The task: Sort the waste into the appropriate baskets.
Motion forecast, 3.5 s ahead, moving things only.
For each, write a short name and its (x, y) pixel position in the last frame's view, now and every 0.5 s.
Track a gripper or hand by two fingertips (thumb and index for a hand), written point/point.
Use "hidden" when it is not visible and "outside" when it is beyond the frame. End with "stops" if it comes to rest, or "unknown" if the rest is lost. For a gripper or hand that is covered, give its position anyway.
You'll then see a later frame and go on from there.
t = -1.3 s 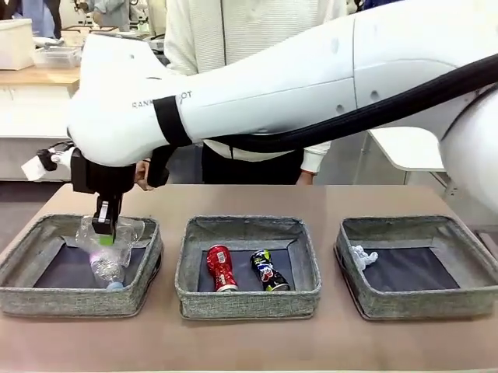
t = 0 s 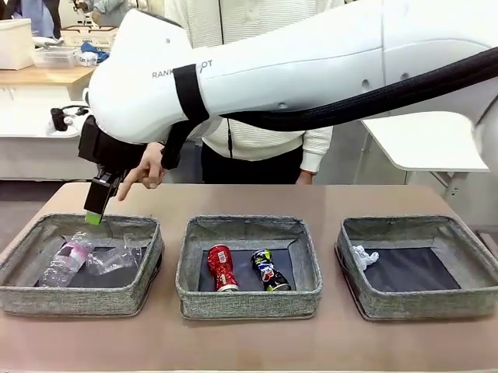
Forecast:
hand on the left: (142, 180)/(121, 200) (190, 184)/(184, 194) (189, 186)/(184, 195) (182, 186)/(176, 195) (187, 186)/(182, 196) (203, 186)/(196, 196) stops
hand on the right: (296, 186)/(301, 197) (280, 186)/(286, 196) (276, 186)/(282, 196) (276, 186)/(281, 196) (280, 186)/(285, 197) (289, 186)/(295, 197) (292, 186)/(297, 197) (294, 186)/(299, 197)
robot's left gripper: outside outside outside outside (35, 113)/(37, 163) (75, 124)/(83, 177) (70, 137)/(79, 189) (72, 132)/(82, 184)
robot's right gripper: (112, 192)/(93, 217) (218, 177)/(186, 189) (300, 226)/(265, 229) (314, 204)/(287, 182) (380, 194)/(386, 151) (421, 218)/(441, 178) stops

